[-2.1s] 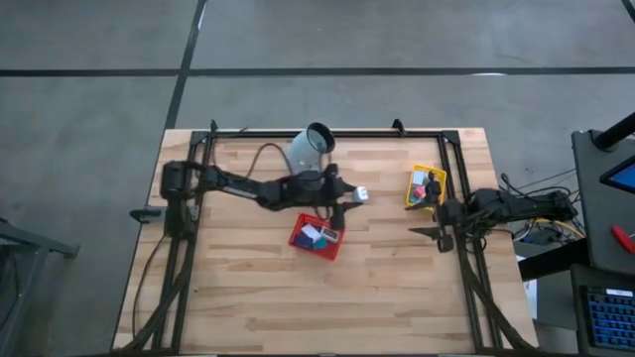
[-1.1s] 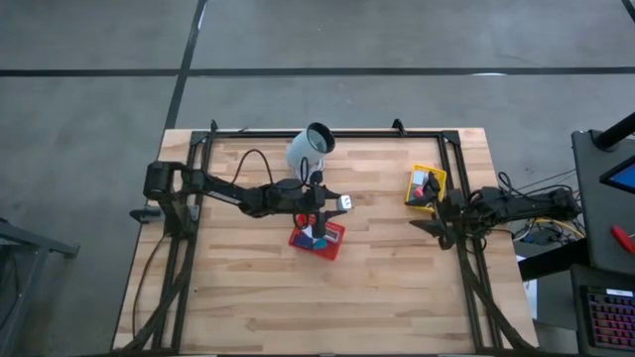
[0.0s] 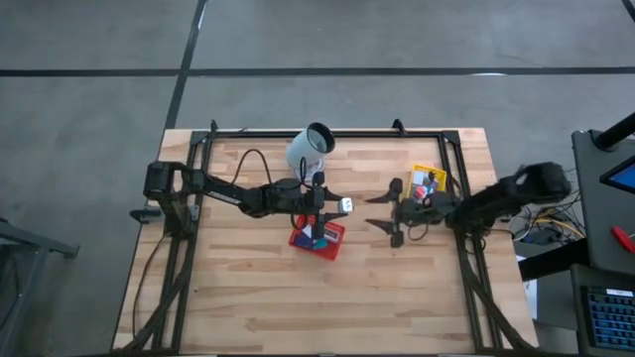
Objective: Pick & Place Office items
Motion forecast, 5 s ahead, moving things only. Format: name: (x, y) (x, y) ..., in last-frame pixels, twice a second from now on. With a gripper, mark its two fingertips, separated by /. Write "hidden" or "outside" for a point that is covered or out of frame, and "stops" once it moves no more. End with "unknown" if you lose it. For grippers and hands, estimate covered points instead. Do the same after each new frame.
white plug adapter: (345, 205) (344, 206) (344, 207) (344, 207) (344, 207) (344, 207) (344, 211) (345, 214) (350, 205) (355, 194) (371, 185)
robot's left gripper: (347, 202)/(347, 213) (347, 203)/(347, 214) (347, 203)/(347, 215) (347, 203)/(346, 215) (347, 202)/(347, 214) (347, 202)/(347, 214) (346, 204)/(346, 215) (346, 205)/(344, 230) (334, 211)/(330, 236) (317, 206)/(311, 233) (315, 207)/(310, 234)
robot's right gripper: (366, 219)/(367, 202) (352, 216)/(351, 199) (343, 217)/(341, 201) (341, 216)/(340, 205) (342, 220)/(339, 209) (342, 221)/(340, 210) (342, 221)/(339, 210) (342, 223)/(340, 212) (342, 219)/(340, 208) (347, 202)/(349, 192) (362, 189)/(367, 180)

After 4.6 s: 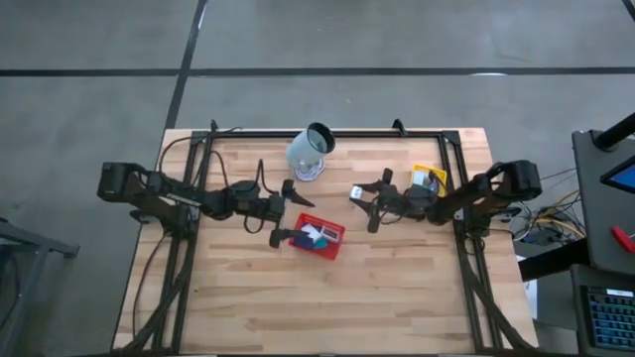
white plug adapter: (356, 192) (373, 183) (389, 179) (399, 175) (412, 175) (418, 176) hidden hidden hidden hidden hidden
robot's right gripper: (349, 199)/(352, 190) (364, 187)/(370, 179) (380, 180)/(390, 175) (392, 173)/(402, 170) (404, 174)/(414, 171) (419, 181)/(429, 178) (428, 188)/(438, 185) (424, 190)/(434, 186) (419, 190)/(432, 184) (418, 185)/(433, 179) (391, 176)/(402, 166)

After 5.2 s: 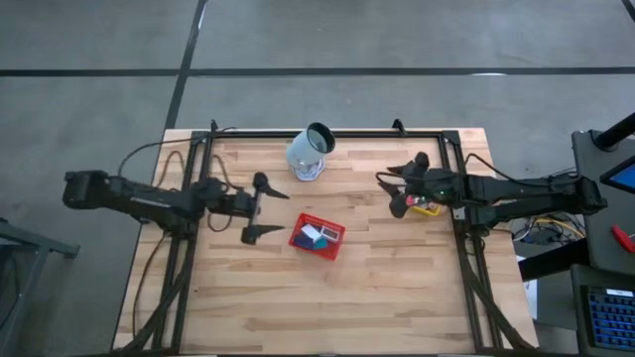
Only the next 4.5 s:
robot's left gripper: (293, 200)/(288, 228) (266, 197)/(261, 226) (256, 190)/(255, 218) (247, 178)/(251, 205) (243, 175)/(249, 200) (244, 176)/(251, 200) (244, 177)/(251, 201) (247, 182)/(251, 207) (249, 187)/(252, 213) (251, 192)/(252, 217)
robot's right gripper: (380, 182)/(388, 170) (383, 206)/(383, 189) (402, 218)/(400, 200) (411, 222)/(409, 205) (405, 214)/(406, 196) (402, 193)/(406, 178) (401, 204)/(403, 187) (404, 226)/(402, 209) stops

